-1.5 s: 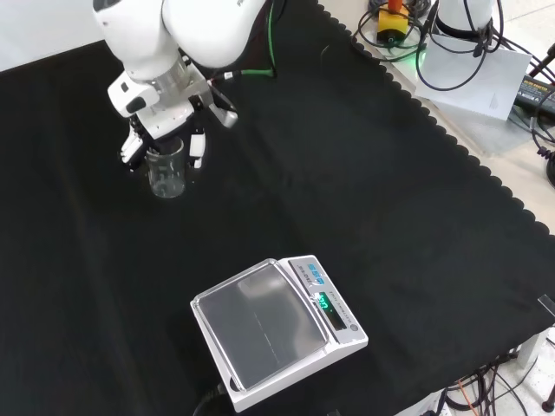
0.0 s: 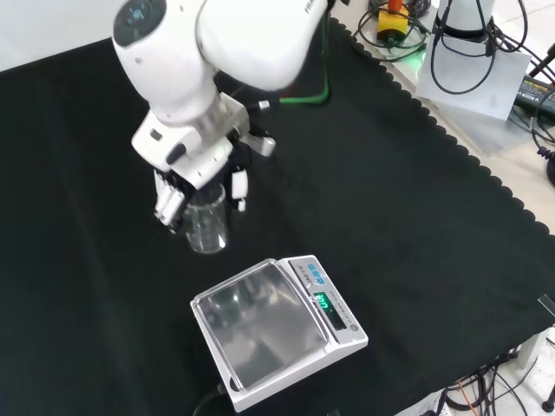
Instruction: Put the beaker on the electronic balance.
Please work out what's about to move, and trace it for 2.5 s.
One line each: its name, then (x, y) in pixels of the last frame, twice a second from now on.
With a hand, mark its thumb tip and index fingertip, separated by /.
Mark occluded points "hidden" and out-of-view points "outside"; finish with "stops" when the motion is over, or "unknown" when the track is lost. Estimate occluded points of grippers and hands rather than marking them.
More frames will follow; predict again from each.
clear glass beaker: (206, 219) (246, 260) (265, 283) (265, 296) (261, 308) (259, 315)
white five-fingered robot hand: (236, 211)/(177, 228) (272, 258)/(222, 278) (290, 280)/(244, 303) (298, 285)/(241, 317) (305, 286)/(233, 329) (310, 287)/(228, 336)

